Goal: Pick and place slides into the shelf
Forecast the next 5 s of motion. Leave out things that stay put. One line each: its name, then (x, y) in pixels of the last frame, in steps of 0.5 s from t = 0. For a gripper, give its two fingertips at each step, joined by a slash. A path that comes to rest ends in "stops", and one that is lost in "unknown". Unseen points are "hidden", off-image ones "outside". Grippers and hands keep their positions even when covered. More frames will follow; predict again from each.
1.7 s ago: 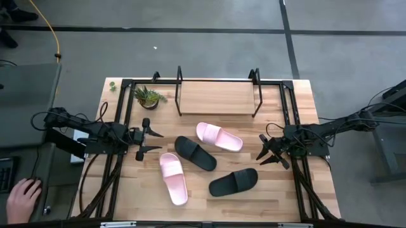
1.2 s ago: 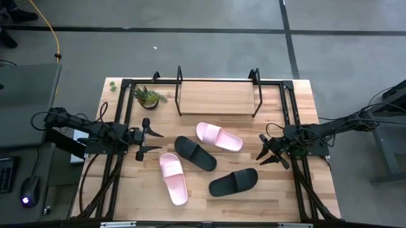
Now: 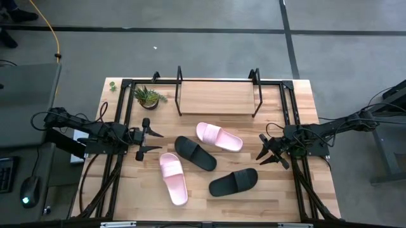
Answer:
robot's left gripper: (163, 138)/(162, 147) (163, 138)/(162, 147) (163, 138)/(162, 147) (163, 136)/(162, 145) (163, 135)/(162, 144) (163, 134)/(162, 143) (163, 134)/(162, 143) (163, 131)/(163, 140) (163, 128)/(163, 137) (161, 123)/(163, 132) (157, 114)/(159, 123)
robot's right gripper: (259, 164)/(256, 160) (259, 165)/(256, 161) (259, 165)/(256, 161) (259, 164)/(256, 160) (259, 164)/(256, 160) (259, 164)/(256, 160) (254, 157)/(252, 153) stops

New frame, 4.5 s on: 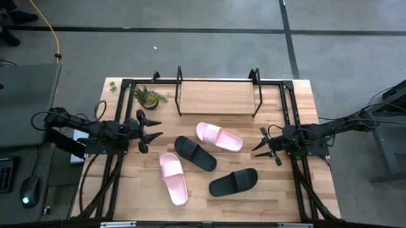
robot's left gripper: (161, 123)/(163, 132) (157, 114)/(159, 123) (161, 124)/(161, 132) (162, 128)/(161, 136) (158, 123)/(157, 132) (165, 121)/(165, 131) (173, 130)/(172, 141) (168, 138)/(168, 149) (165, 140)/(164, 151) (165, 140)/(165, 150) (168, 142)/(168, 152)
robot's right gripper: (254, 156)/(252, 152) (253, 155)/(251, 151) (252, 152)/(250, 148) (249, 141)/(248, 137) (253, 132)/(252, 127) (239, 135)/(239, 130) (228, 140)/(229, 135) (226, 144)/(227, 138) (223, 149)/(224, 143) (224, 158)/(224, 153) (226, 167)/(226, 161)

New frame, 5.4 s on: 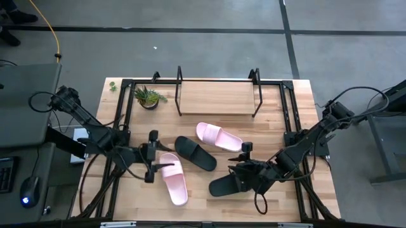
robot's left gripper: (176, 153)/(175, 164) (185, 155)/(183, 166) (191, 161)/(188, 171) (191, 162)/(188, 172) (192, 162)/(188, 173) (192, 162)/(189, 172) (192, 162)/(189, 172) (191, 162)/(188, 172) (188, 158)/(186, 169) (183, 156)/(181, 166) (181, 156)/(179, 166)
robot's right gripper: (229, 166)/(229, 160) (236, 168)/(237, 162) (242, 169)/(244, 164) (245, 170)/(247, 165) (244, 178)/(246, 173) (241, 184)/(244, 180) (233, 198)/(233, 193) (226, 188)/(227, 183) (224, 179)/(227, 174) (223, 184)/(227, 180) (226, 187)/(230, 184)

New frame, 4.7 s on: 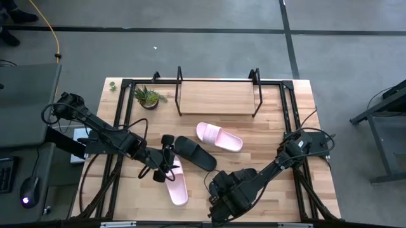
robot's left gripper: (181, 156)/(179, 166) (181, 156)/(179, 166) (181, 156)/(179, 166) (181, 156)/(179, 166) (181, 156)/(179, 166) (182, 156)/(181, 166) (190, 166)/(187, 176) stops
robot's right gripper: (224, 185)/(229, 182) (227, 189)/(231, 186) (227, 190)/(232, 186) (226, 187)/(230, 183) (221, 177)/(225, 173) (220, 161)/(224, 157) (227, 138)/(231, 133) (254, 112)/(258, 106) (264, 111)/(268, 104) (257, 136)/(258, 127) (266, 171)/(262, 161)

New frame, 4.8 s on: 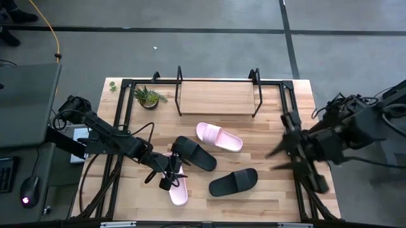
robot's left gripper: (191, 166)/(187, 176) (191, 166)/(187, 176) (191, 166)/(187, 176) (190, 166)/(187, 176) (189, 158)/(187, 169) (187, 148)/(185, 159) (185, 146)/(184, 156) stops
robot's right gripper: (271, 170)/(266, 160) (257, 173)/(253, 164) (252, 172)/(249, 163) (276, 117)/(274, 108) (284, 117)/(283, 109) (270, 119)/(270, 113) (257, 133)/(258, 129) (252, 146)/(253, 144) (252, 164)/(253, 162) (250, 177)/(250, 175) (245, 184)/(246, 181)

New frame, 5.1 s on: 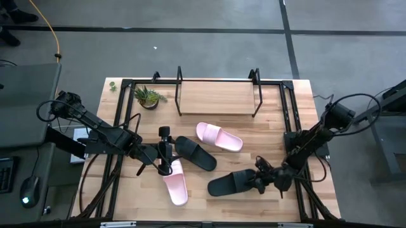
black slide sandal: (232, 182) (231, 182) (230, 182) (231, 182) (233, 175) (232, 169) (229, 167) (225, 162) (220, 162) (216, 161) (215, 161)
robot's left gripper: (184, 145)/(184, 155) (184, 145)/(184, 155) (184, 145)/(184, 155) (184, 145)/(184, 155) (186, 147)/(185, 157) (191, 151)/(189, 160) (192, 158)/(190, 166) (199, 160)/(197, 165) (201, 166)/(199, 171) stops
robot's right gripper: (244, 184)/(245, 182) (242, 182)/(243, 180) (243, 181)/(243, 181) (244, 183)/(244, 183) (247, 179)/(247, 179) (245, 170)/(245, 170) (243, 167)/(243, 167) (241, 164)/(241, 164) (235, 165)/(235, 165) (232, 159)/(232, 159) (233, 160)/(233, 160)

